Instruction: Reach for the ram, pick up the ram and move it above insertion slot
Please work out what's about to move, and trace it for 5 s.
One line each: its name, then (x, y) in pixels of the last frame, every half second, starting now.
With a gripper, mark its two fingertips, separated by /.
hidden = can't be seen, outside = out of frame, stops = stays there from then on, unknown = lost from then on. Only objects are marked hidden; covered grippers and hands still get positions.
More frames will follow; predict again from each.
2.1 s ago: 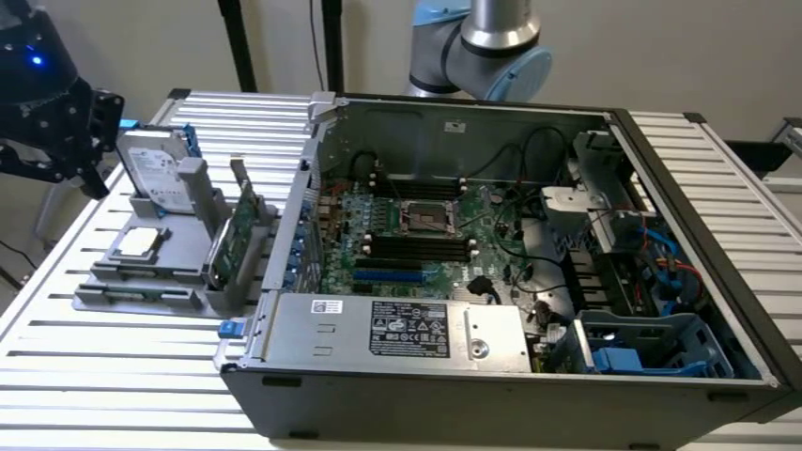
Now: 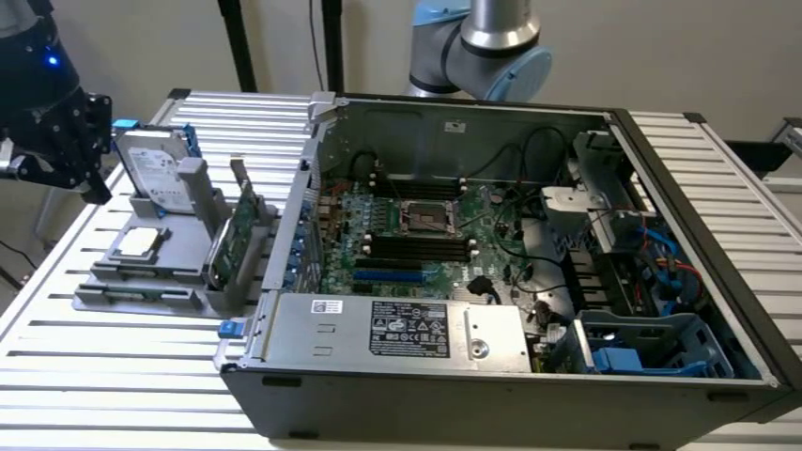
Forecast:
gripper: (102, 202)/(101, 202) (103, 201)/(98, 208) (110, 201)/(91, 224) (113, 208)/(91, 235) (115, 216)/(94, 243) (119, 223)/(99, 250) (124, 229)/(104, 256) (128, 235)/(109, 262) (131, 242)/(112, 269) (134, 249)/(115, 277) (136, 256)/(118, 284)

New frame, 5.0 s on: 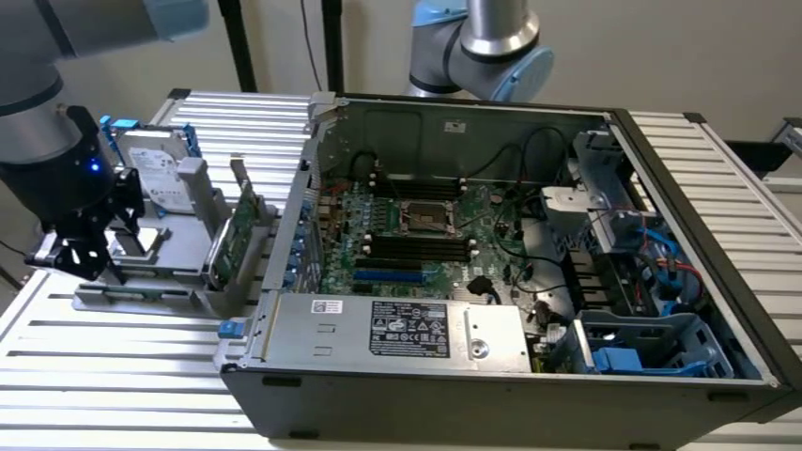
gripper: (136, 256)/(118, 284) (138, 262)/(121, 290) (141, 267)/(124, 295) (143, 272)/(128, 299) (146, 276)/(131, 304) (148, 281)/(135, 308) (150, 284)/(137, 312) (150, 283)/(137, 310) (149, 283)/(137, 308) (147, 291)/(142, 302) (145, 296)/(144, 298)

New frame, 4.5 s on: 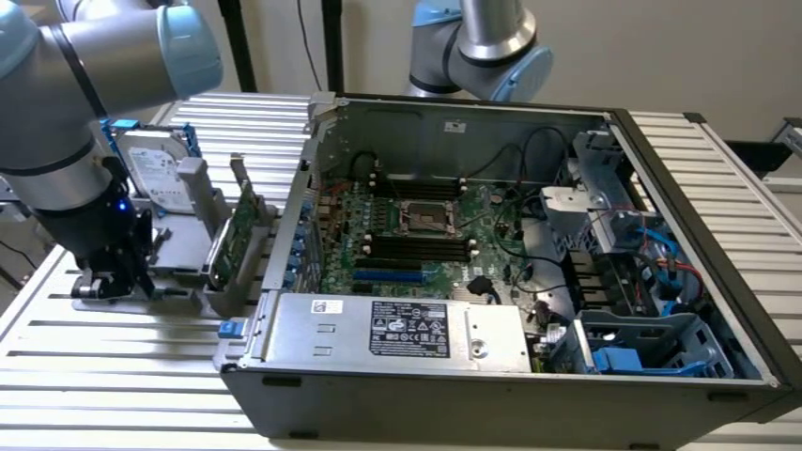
green RAM stick: (138, 294) (134, 289) (129, 284) (125, 279) (121, 274) (120, 263) (120, 251) (119, 239) (122, 225) (128, 213) (138, 204)
gripper: (147, 291)/(142, 302) (145, 296)/(144, 298) (145, 295)/(144, 297) (142, 291)/(141, 293) (135, 281)/(134, 283) (128, 270)/(127, 272) (124, 257)/(122, 259) (129, 244)/(127, 246) (135, 230)/(134, 232) (142, 217)/(141, 219) (151, 205)/(150, 207)

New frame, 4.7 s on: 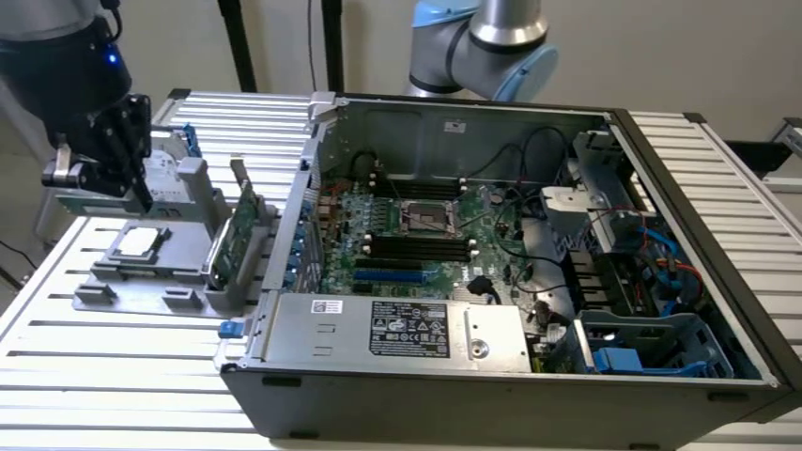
green RAM stick: (130, 208) (143, 201) (156, 195) (168, 191) (181, 187) (195, 182) (208, 177) (222, 173) (236, 167) (250, 162) (262, 159)
gripper: (145, 212)/(144, 214) (157, 202)/(156, 204) (171, 197)/(170, 199) (185, 192)/(184, 194) (199, 187)/(198, 189) (213, 182)/(212, 185) (226, 178)/(226, 180) (240, 173)/(240, 175) (255, 168)/(254, 170) (269, 163)/(269, 165) (285, 158)/(284, 161)

